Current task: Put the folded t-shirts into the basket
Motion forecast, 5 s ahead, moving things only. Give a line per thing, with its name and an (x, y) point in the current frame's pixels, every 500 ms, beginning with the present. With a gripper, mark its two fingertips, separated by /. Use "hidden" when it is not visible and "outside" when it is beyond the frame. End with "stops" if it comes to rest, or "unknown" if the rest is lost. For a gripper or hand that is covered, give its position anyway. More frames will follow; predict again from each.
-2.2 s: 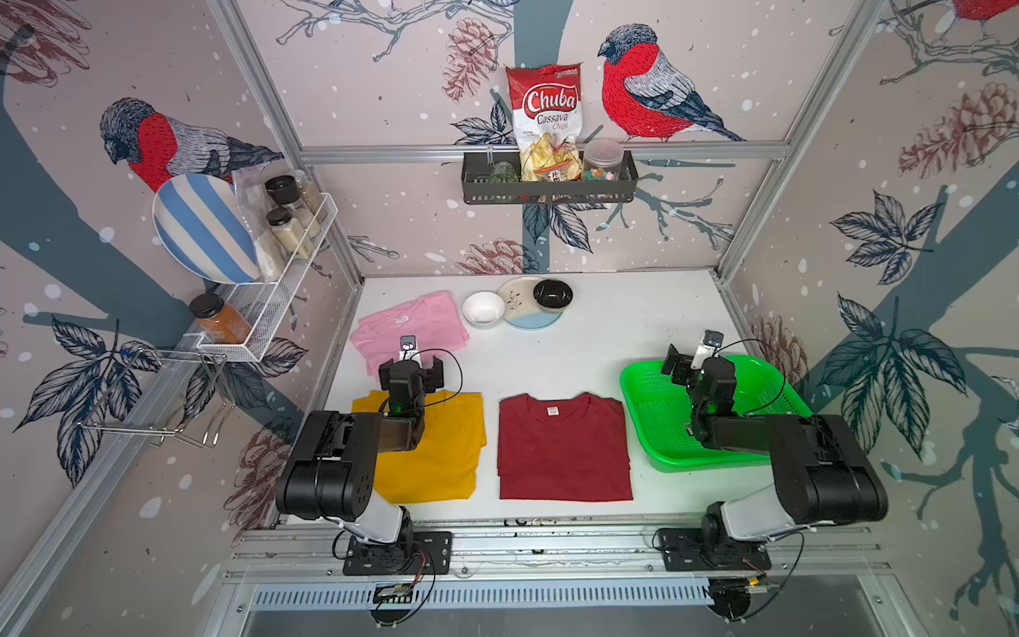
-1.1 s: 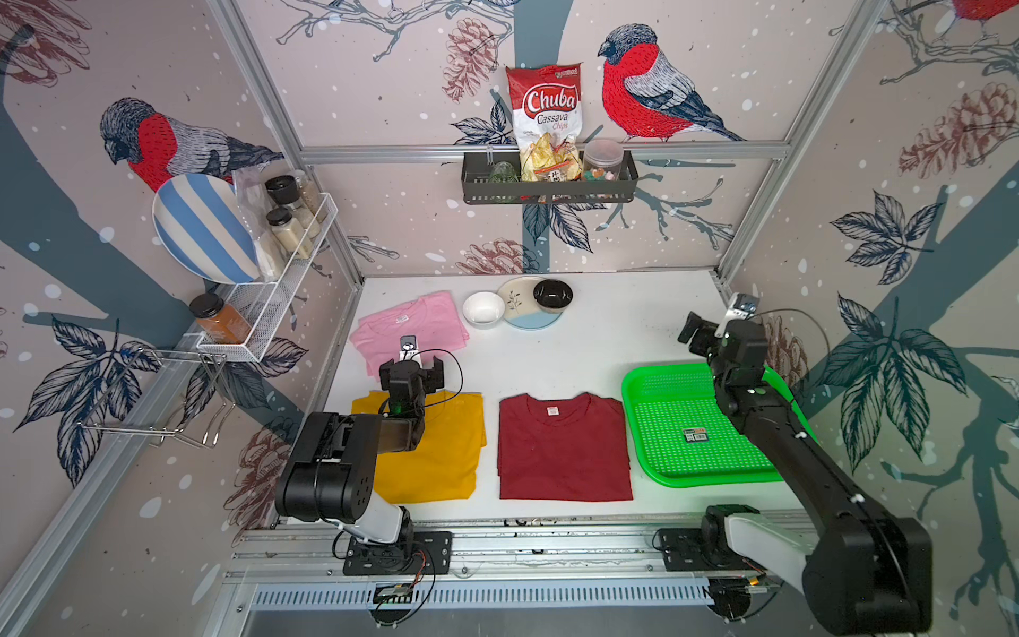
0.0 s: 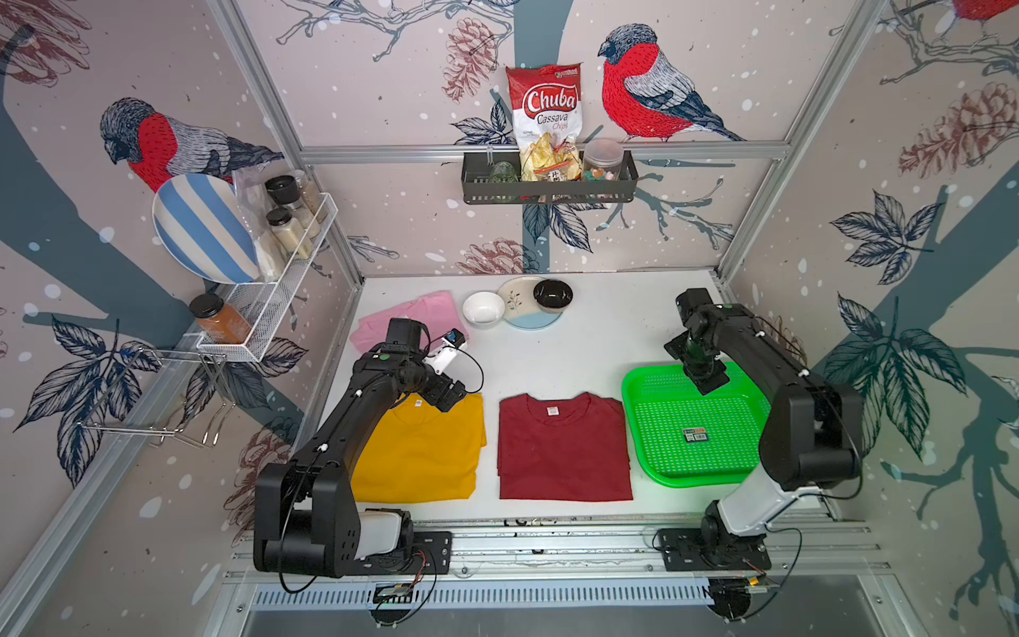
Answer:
green plastic basket: (720, 424) (718, 416) (702, 382) (685, 355) (683, 355) (678, 353) (645, 338) (629, 331) (627, 331) (624, 338) (615, 349)
robot's left gripper: (436, 371)/(464, 394) (432, 378)/(460, 401) (431, 384)/(459, 408) (431, 389)/(459, 412) (433, 390)/(460, 414) (435, 392)/(462, 415) (434, 396)/(461, 418) stops
robot's right gripper: (679, 359)/(704, 390) (683, 357)/(692, 370) (675, 327)/(679, 336) (637, 317)/(641, 330) (640, 285)/(657, 313) (616, 349)/(640, 356) (570, 326)/(588, 329) (555, 315)/(571, 324) (566, 337)/(591, 342) (552, 357)/(565, 357) (527, 344)/(539, 347)

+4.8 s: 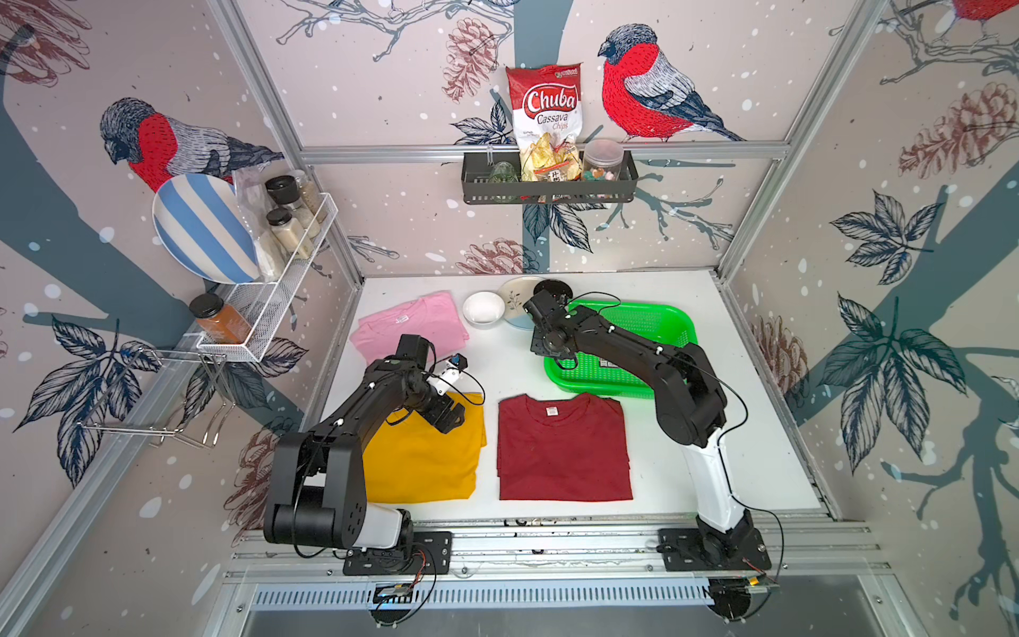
dark red folded t-shirt: (564, 447) (564, 447) (564, 447) (564, 447) (564, 456) (573, 465) (573, 465) (572, 465) (574, 466) (576, 464) (578, 457)
robot's left gripper: (435, 400)/(461, 422) (442, 400)/(467, 422) (482, 393)/(499, 421) (497, 390)/(513, 417) (497, 390)/(511, 420) (507, 390)/(520, 418) (506, 391)/(521, 418) (508, 401)/(530, 417) (511, 402)/(533, 414) (521, 374)/(534, 396) (533, 384)/(531, 417)
robot's right gripper: (541, 346)/(552, 348) (520, 341)/(543, 344) (565, 383)/(604, 379) (594, 462)/(625, 465) (600, 477)/(624, 482) (636, 446)/(663, 466) (633, 441)/(658, 459) (622, 432)/(632, 437) (626, 433)/(629, 434) (626, 427)/(628, 427) (608, 418)/(610, 416)

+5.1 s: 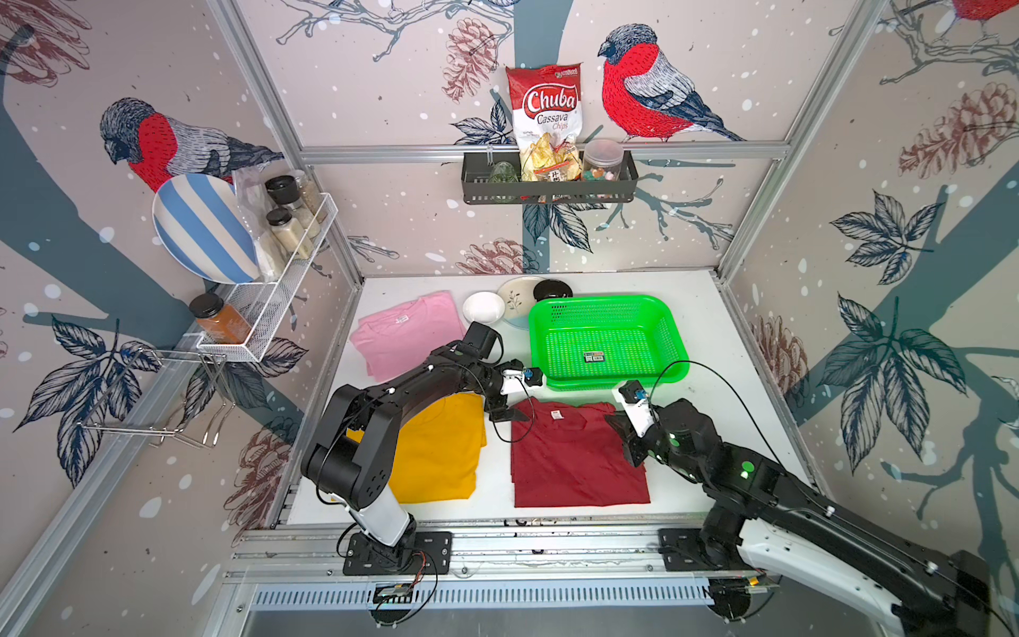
dark red folded t-shirt: (578, 455) (577, 458) (574, 458) (588, 429) (602, 374) (611, 361) (607, 352) (603, 344) stops
robot's left gripper: (531, 384)/(528, 418) (527, 385)/(515, 417) (531, 406)/(520, 427) (528, 411)/(527, 413) (553, 349)/(552, 351) (566, 331)/(566, 333) (564, 323)/(564, 325) (564, 326)/(564, 328) (563, 323)/(564, 328) (554, 282)/(566, 315) (521, 299)/(540, 330)
robot's right gripper: (606, 417)/(608, 415) (594, 423)/(595, 421) (595, 421)/(596, 418) (622, 389)/(625, 388) (657, 346)/(659, 345) (665, 325)/(667, 325) (654, 313)/(656, 313) (649, 319)/(651, 319) (642, 319)/(650, 319) (649, 296)/(677, 299) (604, 334)/(631, 331)

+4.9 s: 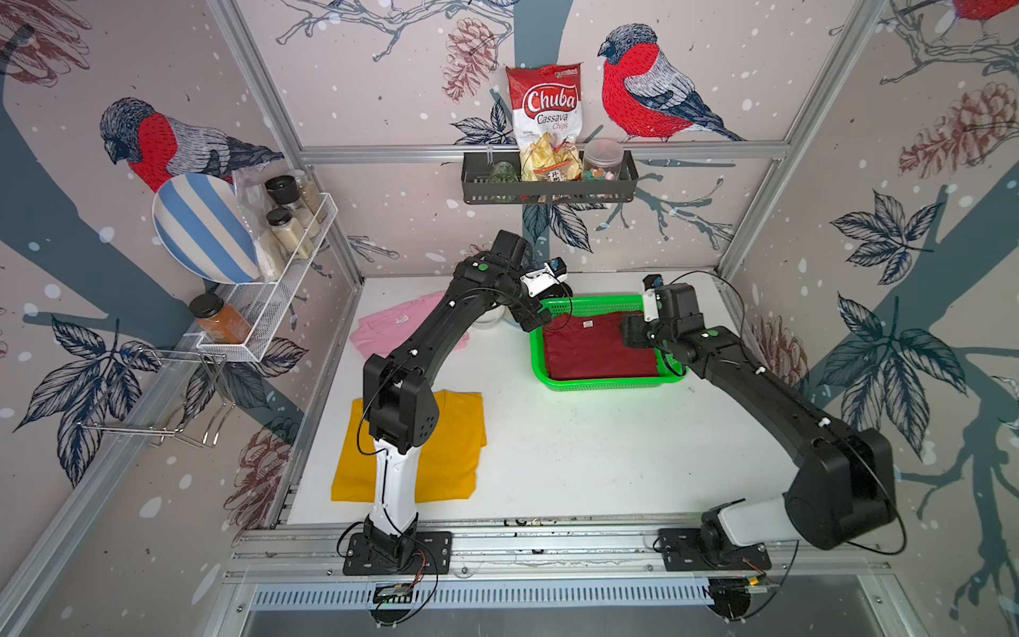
yellow folded t-shirt: (411, 446) (411, 446) (411, 446) (411, 446) (411, 446) (422, 455) (440, 458) (462, 460) (487, 462) (504, 464) (511, 466)
robot's left gripper: (532, 290)/(550, 321) (466, 313)/(490, 343) (398, 366)/(428, 389) (362, 380)/(398, 393) (365, 379)/(400, 385) (381, 372)/(409, 388) (431, 370)/(428, 401) (461, 378)/(450, 412) (476, 385)/(458, 418) (506, 387)/(484, 415) (520, 389)/(497, 413)
robot's right gripper: (620, 325)/(649, 323) (548, 375)/(568, 357) (482, 418)/(496, 385) (459, 406)/(478, 380) (464, 408)/(472, 396) (481, 419)/(482, 418) (503, 426)/(503, 424) (513, 425)/(513, 423) (533, 428)/(533, 425) (554, 434)/(554, 432) (556, 436)/(556, 434)

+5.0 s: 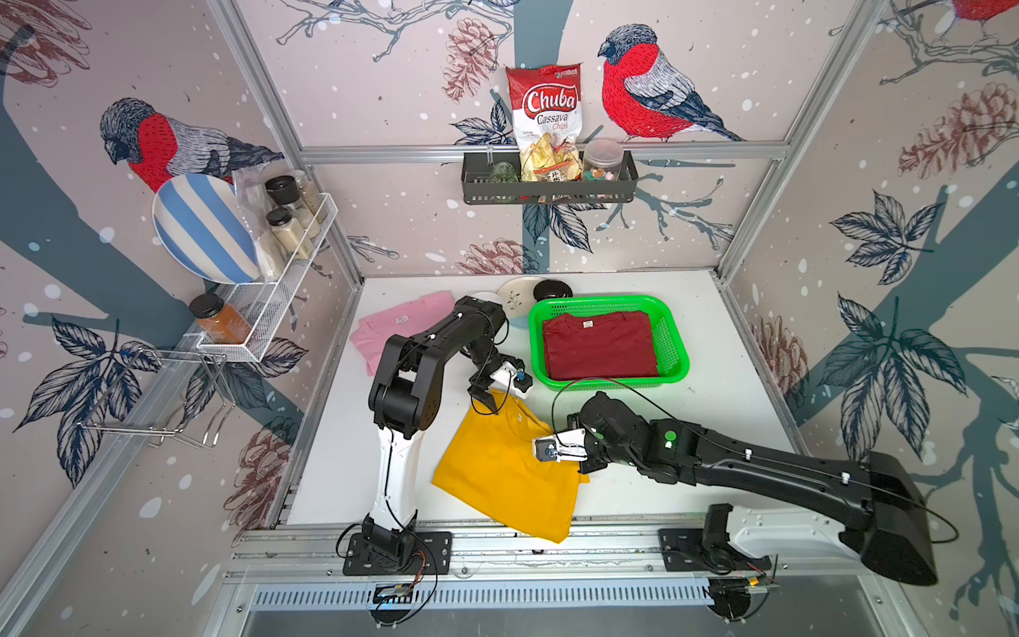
yellow folded t-shirt: (511, 467) (512, 468) (531, 450) (559, 395) (604, 369) (608, 357) (605, 344) stops
robot's left gripper: (520, 390)/(497, 413) (510, 403)/(497, 414) (502, 400)/(500, 402) (514, 360)/(513, 362) (571, 329)/(571, 331) (569, 318)/(570, 320) (568, 321)/(569, 323) (570, 319)/(570, 321) (563, 277)/(576, 310) (502, 257)/(531, 286) (381, 303)/(419, 313)
robot's right gripper: (556, 436)/(556, 434) (556, 437)/(556, 434) (572, 413)/(573, 411) (609, 371)/(611, 370) (664, 337)/(666, 336) (659, 313)/(661, 313) (650, 313)/(652, 313) (650, 310)/(652, 309) (649, 294)/(676, 289) (600, 317)/(641, 302) (505, 385)/(531, 346)

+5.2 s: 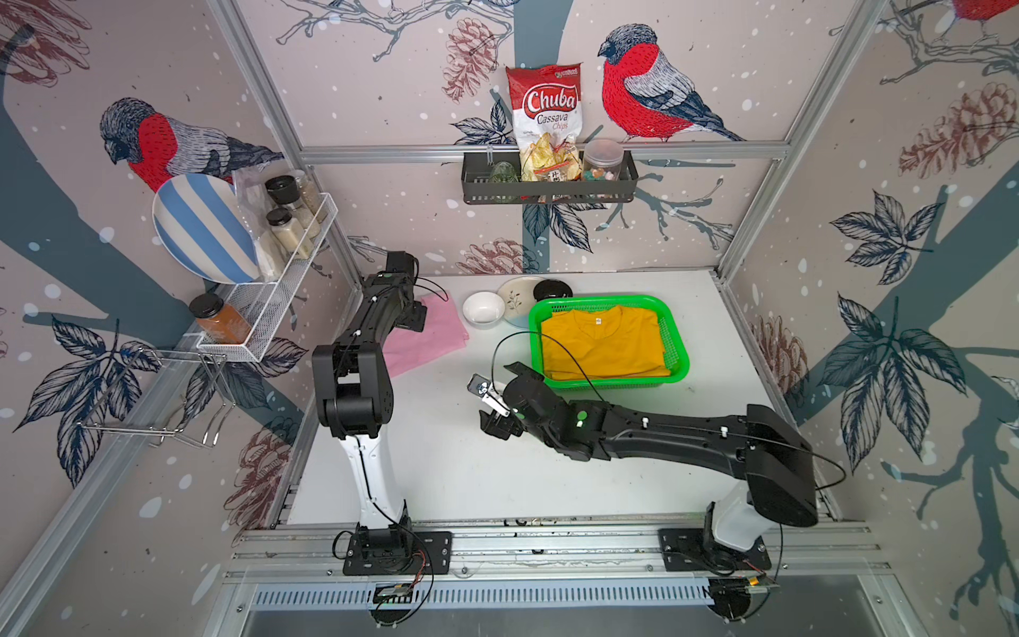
pink folded t-shirt: (409, 333) (409, 333) (409, 333) (409, 333) (409, 333) (410, 333) (412, 342) (418, 375) (423, 416) (423, 418) (425, 427)
robot's left gripper: (378, 317)/(413, 324) (396, 328)/(425, 329) (401, 321)/(429, 313) (383, 325)/(414, 318) (372, 330)/(404, 324) (394, 325)/(420, 318) (421, 338)/(434, 335) (428, 379)/(447, 378) (413, 393)/(448, 391) (369, 371)/(410, 368) (372, 351)/(411, 354)
robot's right gripper: (483, 409)/(506, 368) (479, 405)/(505, 366) (487, 394)/(517, 358) (487, 392)/(518, 356) (489, 392)/(519, 356) (493, 387)/(525, 354) (495, 389)/(526, 356) (494, 390)/(526, 357) (478, 401)/(501, 369) (453, 416)/(462, 398) (469, 458)/(472, 443)

